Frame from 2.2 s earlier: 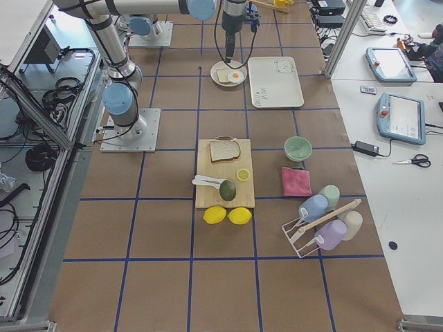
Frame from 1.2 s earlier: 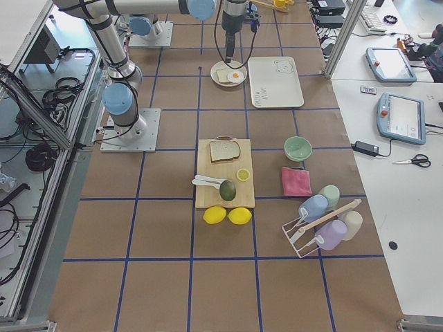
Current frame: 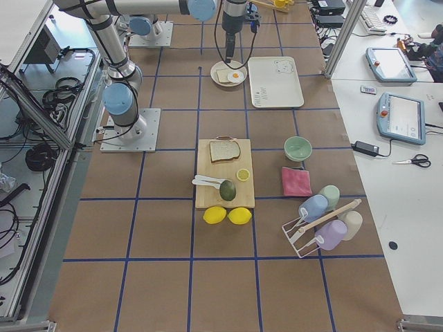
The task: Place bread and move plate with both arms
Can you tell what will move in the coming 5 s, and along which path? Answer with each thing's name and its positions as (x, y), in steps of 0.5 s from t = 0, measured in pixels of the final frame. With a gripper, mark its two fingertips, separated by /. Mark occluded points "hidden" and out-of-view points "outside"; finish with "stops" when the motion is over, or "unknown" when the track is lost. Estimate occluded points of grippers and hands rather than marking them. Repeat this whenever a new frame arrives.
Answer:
robot's right gripper: (228, 49)/(228, 62) (228, 49)/(228, 63) (229, 49)/(228, 63) (230, 51)/(229, 65) (234, 59)/(231, 73) (238, 79)/(232, 93) (247, 110)/(240, 123) (245, 129)/(238, 139) (241, 137)/(234, 146) (239, 140)/(233, 148) (238, 141)/(232, 148)

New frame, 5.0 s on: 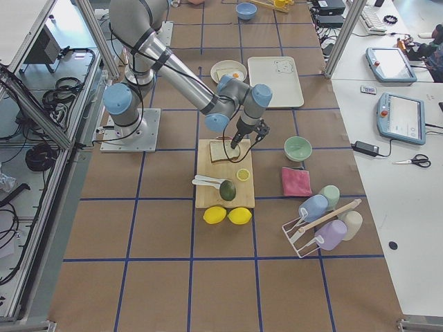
bread slice: (225, 151) (225, 151) (225, 151) (226, 151) (232, 144) (239, 117) (237, 93) (234, 70) stops
robot's right gripper: (238, 141)/(232, 148) (235, 143)/(231, 147) (233, 145)/(232, 146) (234, 143)/(233, 145) (240, 135)/(239, 136) (248, 112)/(247, 113) (249, 73)/(248, 73) (243, 59)/(242, 60) (239, 61)/(238, 61) (238, 62)/(237, 63) (243, 63)/(241, 64)

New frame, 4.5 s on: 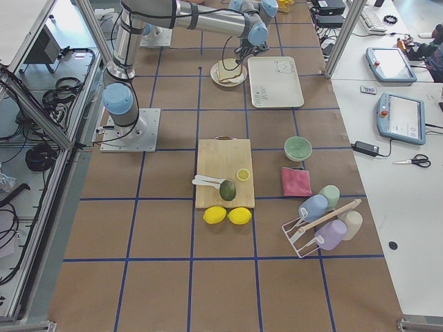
robot's left gripper: outside outside outside outside outside outside (242, 9)/(244, 16) (235, 40)/(238, 48) (231, 53)/(233, 61) (227, 59)/(229, 67) (230, 59)/(231, 65)
robot's right gripper: (238, 63)/(237, 63) (244, 63)/(240, 64) (246, 61)/(238, 65) (256, 55)/(249, 65) (257, 54)/(254, 68) (249, 51)/(248, 64) (247, 49)/(246, 62) (243, 54)/(243, 68) (241, 57)/(241, 71) (243, 55)/(243, 70) (242, 59)/(242, 73)

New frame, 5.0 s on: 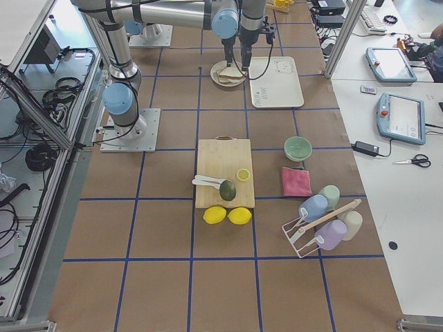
bread slice: (233, 72) (233, 72) (233, 72) (233, 72) (233, 71) (235, 71) (237, 71) (248, 63) (261, 59) (276, 64) (279, 71)
round cream plate: (228, 73) (228, 73) (228, 73) (228, 73) (229, 73) (231, 72) (233, 71) (244, 64) (257, 60) (273, 65) (275, 73)
robot's left gripper: (229, 60)/(231, 65) (231, 58)/(232, 64) (229, 58)/(230, 65) (227, 62)/(228, 66) (227, 64)/(228, 64) (231, 60)/(231, 61) (232, 58)/(232, 59) (237, 54)/(237, 54) (254, 49)/(254, 49) (267, 56)/(267, 57) (270, 64)/(270, 64)
robot's right gripper: (242, 59)/(242, 73) (244, 54)/(245, 68) (244, 53)/(245, 68) (242, 54)/(242, 68) (242, 51)/(241, 65) stops

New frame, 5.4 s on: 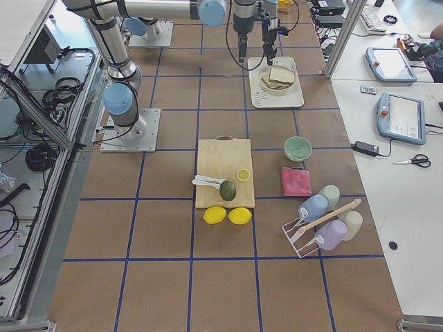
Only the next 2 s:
robot's left gripper: (270, 64)/(272, 65) (271, 50)/(277, 53) (262, 17)/(265, 24) outside outside

